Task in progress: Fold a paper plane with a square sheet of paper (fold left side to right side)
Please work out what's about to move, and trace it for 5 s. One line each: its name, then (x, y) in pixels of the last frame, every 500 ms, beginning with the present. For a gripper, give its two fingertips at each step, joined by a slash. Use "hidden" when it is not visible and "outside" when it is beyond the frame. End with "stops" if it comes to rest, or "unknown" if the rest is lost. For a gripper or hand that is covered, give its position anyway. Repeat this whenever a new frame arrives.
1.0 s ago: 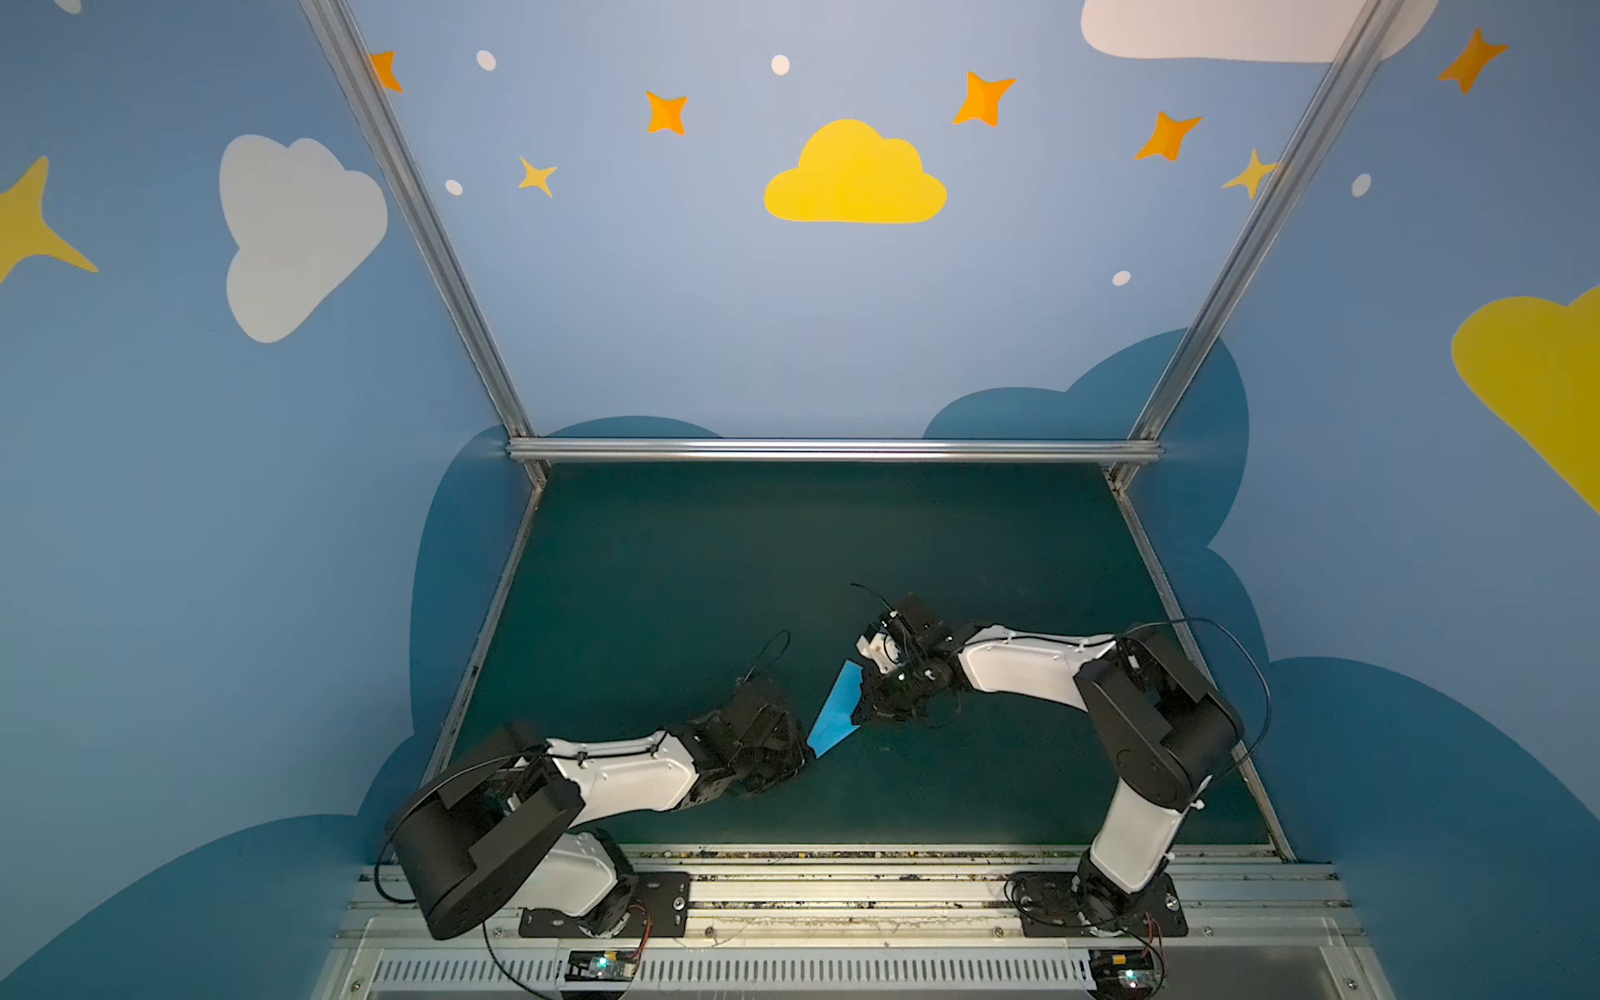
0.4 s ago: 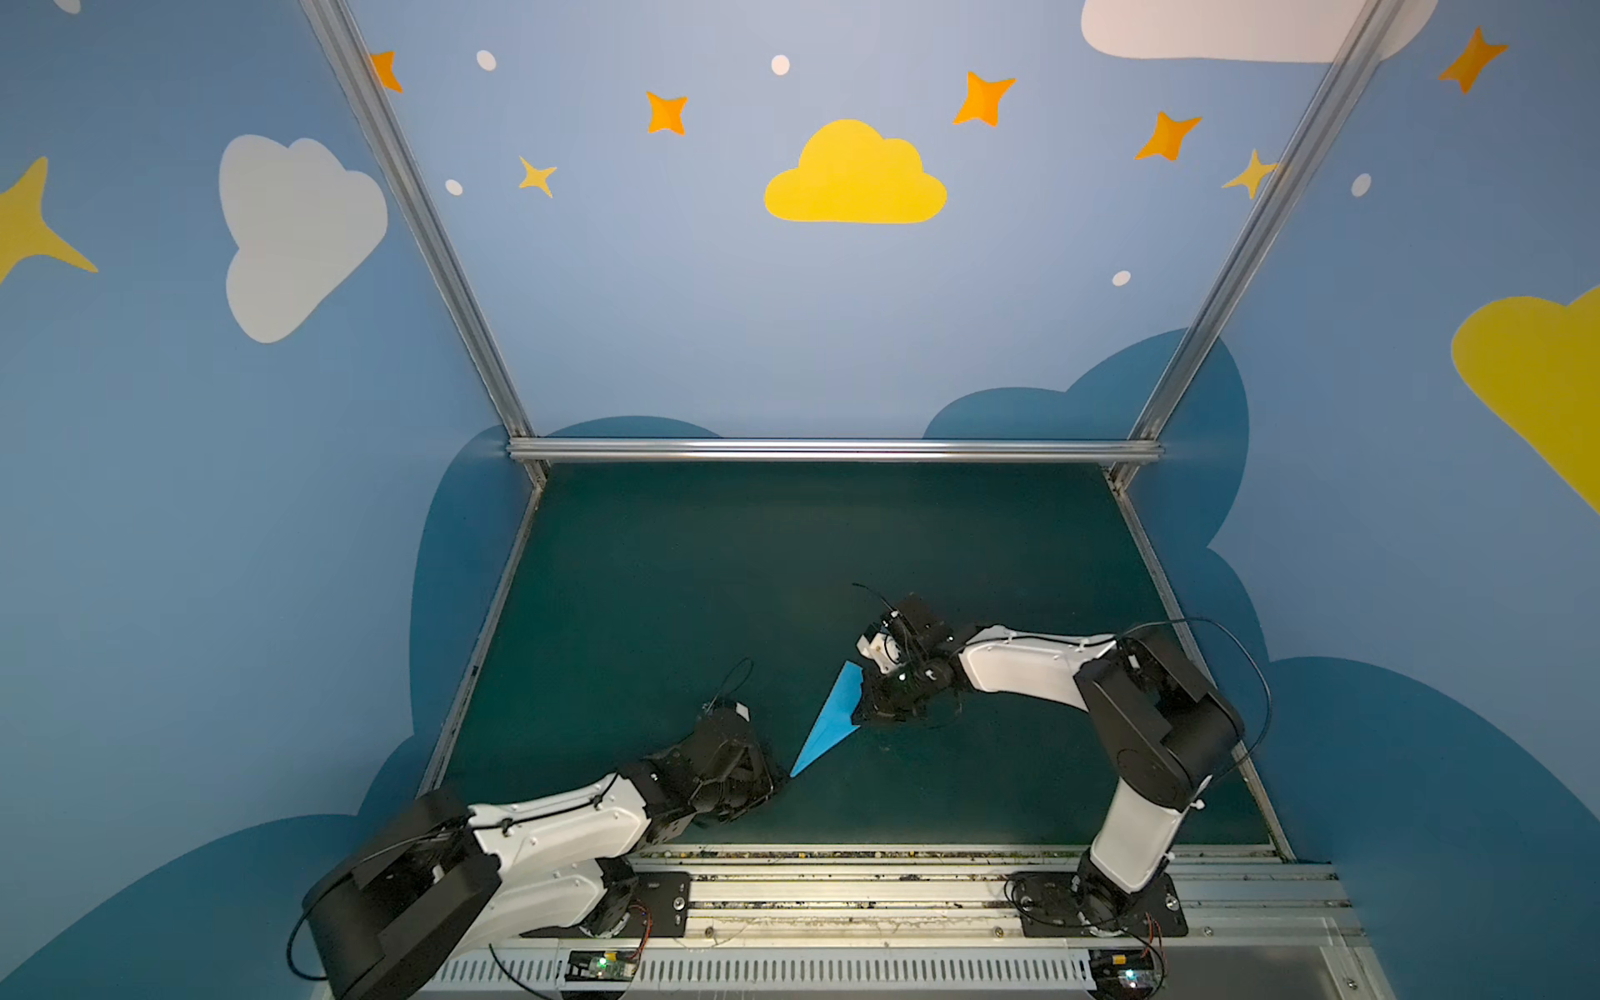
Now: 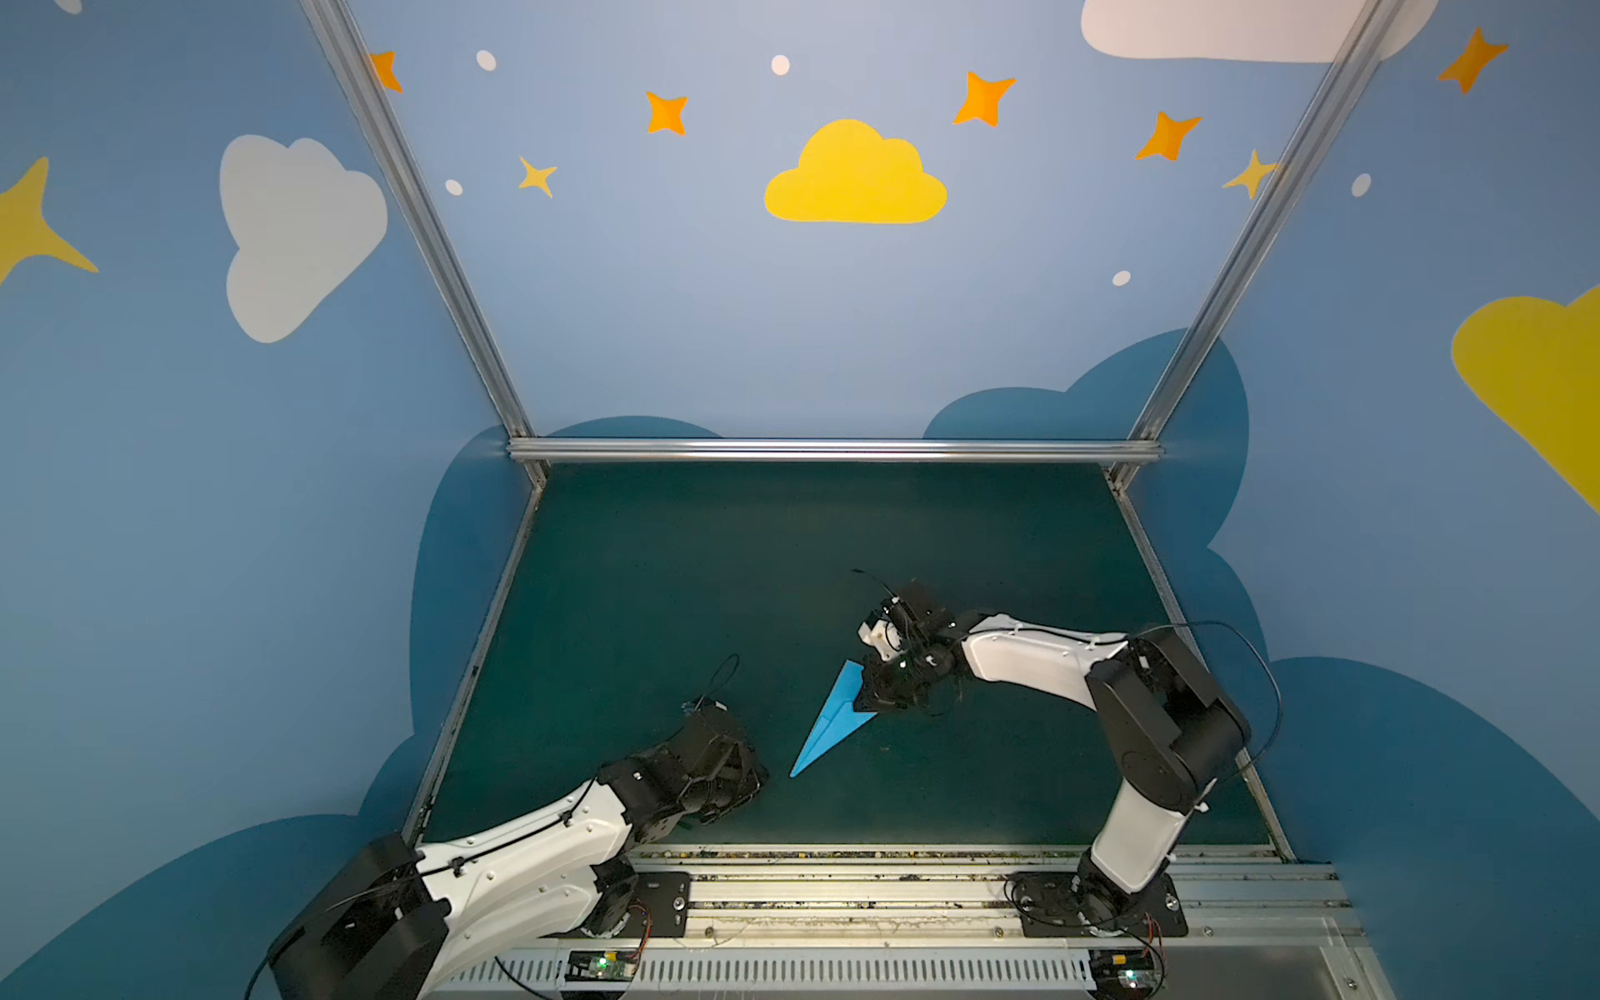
blue paper plane: (845, 707) (845, 707) (845, 707) (845, 707) (849, 708) (866, 710) (828, 697) (785, 683) stops
left gripper: (760, 790)/(765, 777) (792, 711)/(797, 696) (826, 657)/(831, 643) (846, 671)/(854, 661) (853, 679)/(860, 669) (855, 685)/(862, 677) (822, 677)/(831, 673) (787, 668)/(797, 668) (776, 684)/(787, 679) (768, 696)/(781, 685) (773, 666)/(785, 652)
right gripper: (852, 702)/(863, 710) (889, 673)/(896, 683) (911, 710)/(919, 720) (901, 710)/(908, 720) (891, 707)/(898, 717) (895, 707)/(902, 717) (904, 714)/(912, 725) (914, 722)/(922, 732) (915, 722)/(923, 732) (917, 719)/(924, 730) (929, 696)/(937, 710)

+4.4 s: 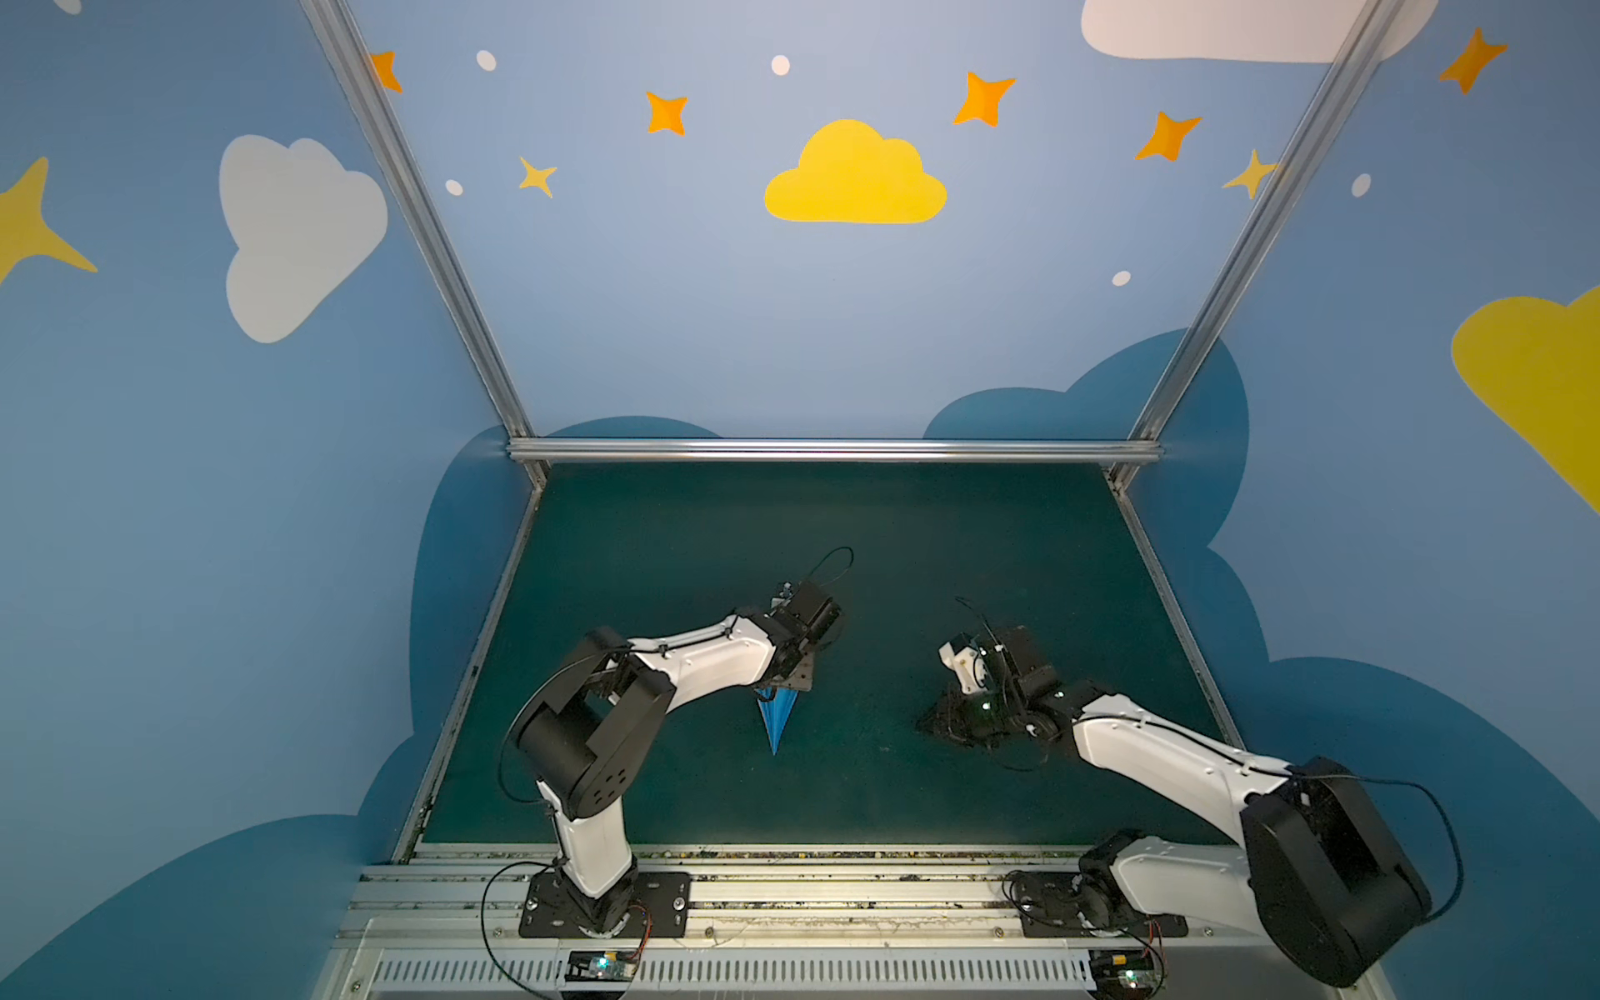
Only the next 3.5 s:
left gripper: (768, 700)/(780, 690) (772, 670)/(784, 656) (776, 639)/(789, 622) (771, 618)/(782, 598) (725, 635)/(731, 613) (680, 652)/(680, 627) (676, 642)/(676, 619) (677, 640)/(677, 620)
right gripper: (915, 722)/(923, 732) (928, 699)/(935, 713) (940, 676)/(947, 693) (956, 655)/(963, 675) (987, 642)/(992, 664) (1017, 630)/(1020, 652) (1017, 618)/(1020, 640) (1016, 617)/(1018, 639)

